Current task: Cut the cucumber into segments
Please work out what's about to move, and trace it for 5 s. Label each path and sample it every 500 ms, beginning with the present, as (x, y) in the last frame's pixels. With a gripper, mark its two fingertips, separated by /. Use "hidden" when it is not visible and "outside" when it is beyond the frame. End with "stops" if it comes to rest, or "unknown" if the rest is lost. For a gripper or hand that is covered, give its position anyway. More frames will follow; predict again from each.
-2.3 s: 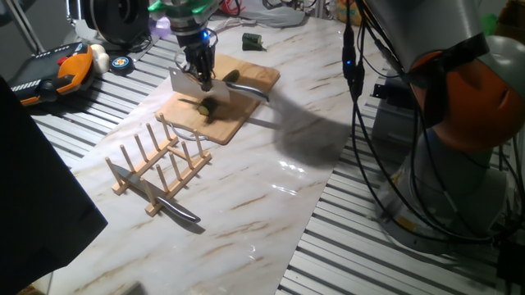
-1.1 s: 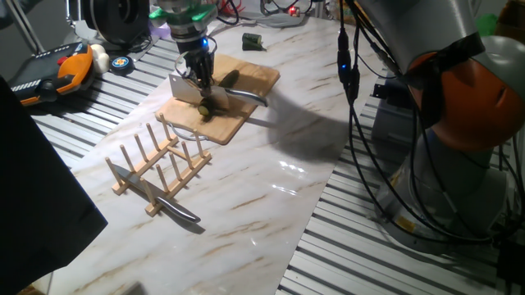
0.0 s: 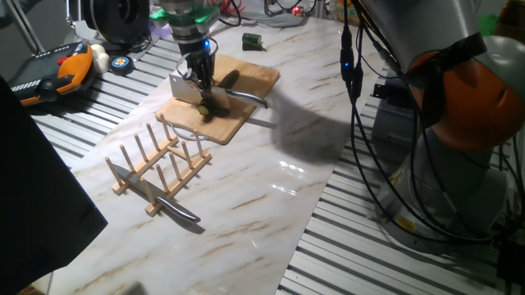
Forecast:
steel cleaver: (210, 97) (209, 98) (209, 94) (210, 88) (213, 85) (215, 85) (216, 84) stops
gripper: (208, 96)/(208, 96) (207, 98)/(208, 98) (208, 96)/(208, 96) (206, 88)/(207, 88) (211, 86)/(211, 86) (213, 85)/(214, 85) stops

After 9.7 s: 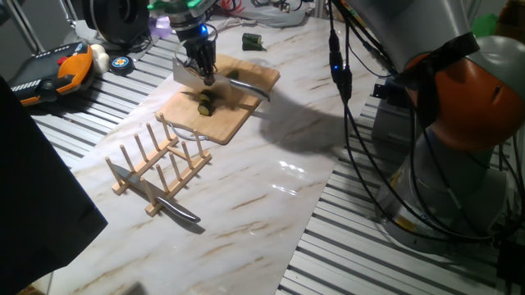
steel cleaver: (212, 84) (212, 84) (212, 85) (213, 85) (214, 86) (217, 87) (221, 89) (222, 91) (222, 93) stops
gripper: (211, 84)/(211, 84) (211, 85)/(211, 84) (210, 86)/(210, 86) (211, 86)/(211, 86) (211, 86)/(211, 86) (216, 87)/(216, 87) (221, 88)/(221, 88) (221, 93)/(221, 93) (220, 94)/(220, 94) stops

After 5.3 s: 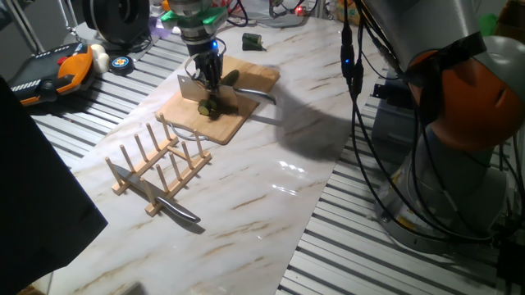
steel cleaver: (219, 96) (218, 93) (218, 88) (218, 84) (219, 82) (219, 81) (219, 82) (219, 85) (220, 89) stops
gripper: (216, 97)/(216, 96) (215, 93)/(216, 93) (215, 88)/(215, 88) (217, 82)/(218, 82) (219, 79)/(219, 79) (218, 81)/(218, 81) (217, 83)/(217, 83) (217, 86)/(217, 85) (218, 90)/(218, 90) stops

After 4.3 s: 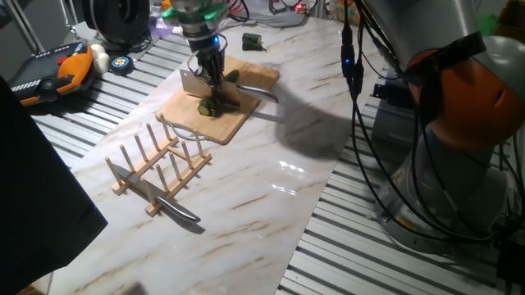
steel cleaver: (221, 90) (220, 90) (220, 91) (220, 91) (220, 90) (220, 86) (220, 80) (222, 79) (222, 82) (222, 85) (222, 87)
gripper: (219, 92)/(219, 92) (219, 92)/(219, 92) (218, 93)/(218, 92) (218, 93)/(218, 92) (217, 94)/(218, 93) (216, 87)/(217, 86) (218, 82)/(219, 81) (221, 80)/(222, 79) (221, 83)/(221, 83) (221, 87)/(222, 87) (221, 89)/(221, 89)

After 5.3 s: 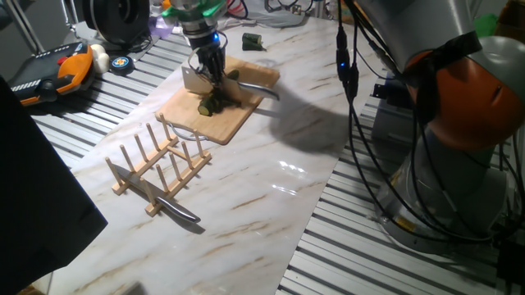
steel cleaver: (222, 88) (222, 88) (225, 88) (225, 85) (225, 80) (227, 77) (227, 76) (226, 77) (226, 79) (226, 82) (225, 84)
gripper: (221, 89)/(221, 89) (221, 90)/(221, 90) (223, 90)/(223, 90) (224, 87)/(224, 87) (222, 82)/(223, 82) (224, 78)/(225, 78) (226, 79)/(226, 78) (225, 80)/(225, 80) (224, 83)/(224, 82) stops

